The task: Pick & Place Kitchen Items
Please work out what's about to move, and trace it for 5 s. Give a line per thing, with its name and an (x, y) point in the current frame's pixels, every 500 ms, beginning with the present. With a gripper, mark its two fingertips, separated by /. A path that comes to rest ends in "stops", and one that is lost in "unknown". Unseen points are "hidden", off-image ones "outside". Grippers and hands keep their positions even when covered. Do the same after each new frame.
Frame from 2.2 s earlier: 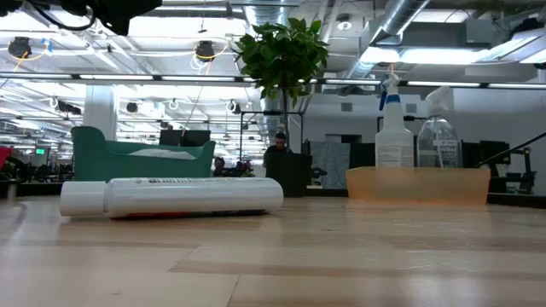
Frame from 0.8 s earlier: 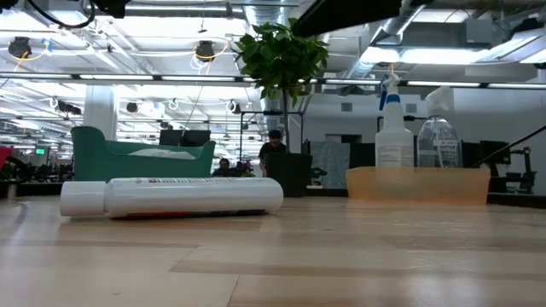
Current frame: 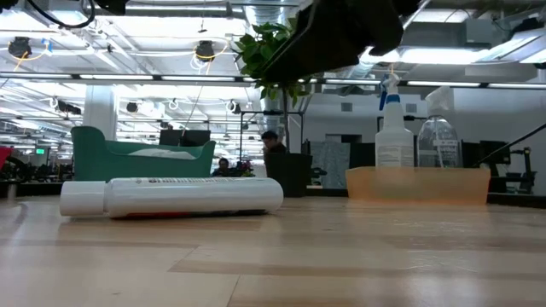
white plastic restorer bottle: (172, 198) (172, 198) (172, 198) (172, 198) (172, 198) (172, 198) (173, 197) (182, 197) (188, 197) stops
robot's right gripper: (269, 73)/(266, 68) (260, 69)/(258, 71) (241, 76)/(236, 75) (220, 129)/(212, 121) (223, 150)/(216, 139) (235, 162)/(227, 152) (249, 173)/(239, 165) (298, 153)/(267, 161) (245, 90)/(230, 91) (234, 88)/(225, 91) (233, 88)/(225, 91)

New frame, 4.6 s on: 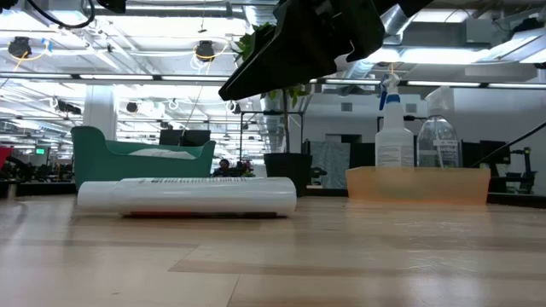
white plastic restorer bottle: (188, 197) (188, 197) (188, 197) (188, 197) (188, 197) (188, 197) (188, 197) (188, 197) (188, 197) (190, 197) (192, 164)
robot's left gripper: outside outside outside outside outside (145, 93)/(118, 80) (142, 158)/(114, 152) (120, 181)/(91, 176) (114, 205)/(86, 208) (103, 208)/(88, 209) (101, 187)/(86, 185)
robot's right gripper: (234, 88)/(225, 91) (233, 88)/(225, 91) (233, 89)/(225, 92) (232, 88)/(225, 92) (241, 91)/(231, 94) (247, 75)/(237, 82) (248, 77)/(239, 84) (251, 80)/(241, 87) (251, 80)/(241, 87) (252, 81)/(242, 88) (256, 52)/(243, 62)

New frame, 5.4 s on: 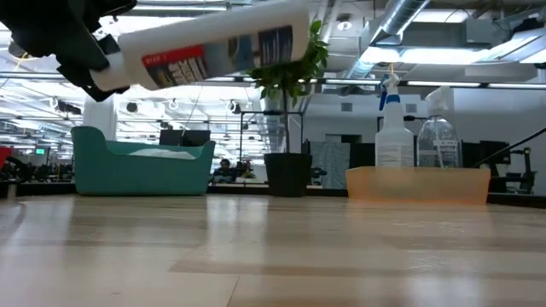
white plastic restorer bottle: (205, 49) (187, 27) (170, 4) hidden hidden hidden hidden hidden hidden hidden hidden
robot's left gripper: (121, 90)/(106, 75) (116, 27)/(95, 0) (108, 18)/outside (108, 15)/outside (111, 10)/outside (172, 43)/(133, 12) outside outside outside outside outside

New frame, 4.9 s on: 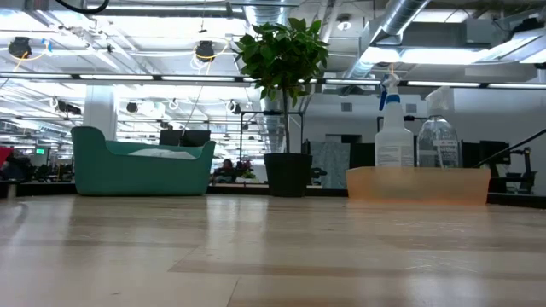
white plastic restorer bottle: hidden hidden hidden hidden hidden hidden hidden (190, 48) (132, 90) (113, 112) (127, 120)
robot's left gripper: outside outside outside outside outside outside outside (162, 6)/outside (107, 43)/(98, 31) (98, 60)/(90, 50) (99, 71)/(90, 62)

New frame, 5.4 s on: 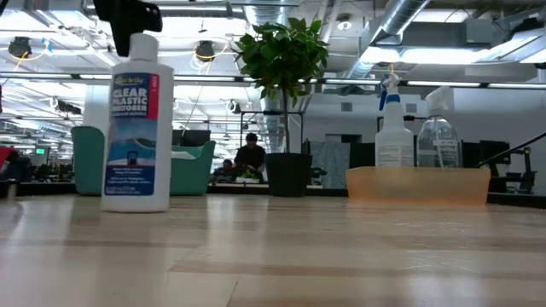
white plastic restorer bottle: (138, 127) (139, 127) (139, 127) (139, 127) (139, 127) (139, 127) (139, 127) (140, 127) (154, 119) (224, 89) (315, 90)
robot's left gripper: (117, 60)/(98, 29) (108, 27)/outside outside outside outside outside outside outside outside outside outside
robot's right gripper: outside outside outside outside/(184, 12) (138, 3)/(162, 34) (121, 31)/(146, 60) (123, 39)/(147, 66) (131, 48)/(141, 60) (140, 46)/(149, 56) (205, 11)/(209, 23) (314, 31)/(317, 39)

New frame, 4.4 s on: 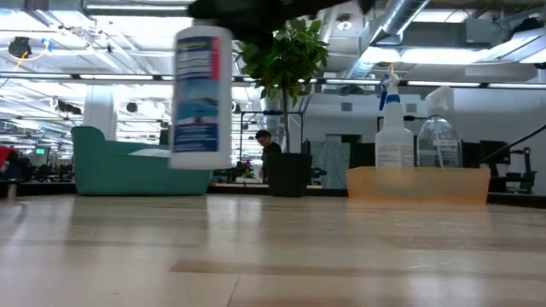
white plastic restorer bottle: (202, 89) (311, 89) (335, 95) (360, 101) (374, 112) (373, 129) (369, 139) (372, 148) (382, 160) stops
robot's left gripper: outside outside outside outside (231, 8)/outside (231, 8)/outside (232, 16)/(221, 3) stops
robot's right gripper: (183, 15)/(188, 26) (298, 20)/(300, 29) (344, 37)/(348, 42) (357, 50)/(361, 54) (365, 64)/(368, 66) (361, 81)/(364, 82) (356, 99)/(359, 100) (359, 101)/(361, 103) (370, 116)/(373, 118) (376, 110)/(379, 112) (375, 117)/(378, 118)

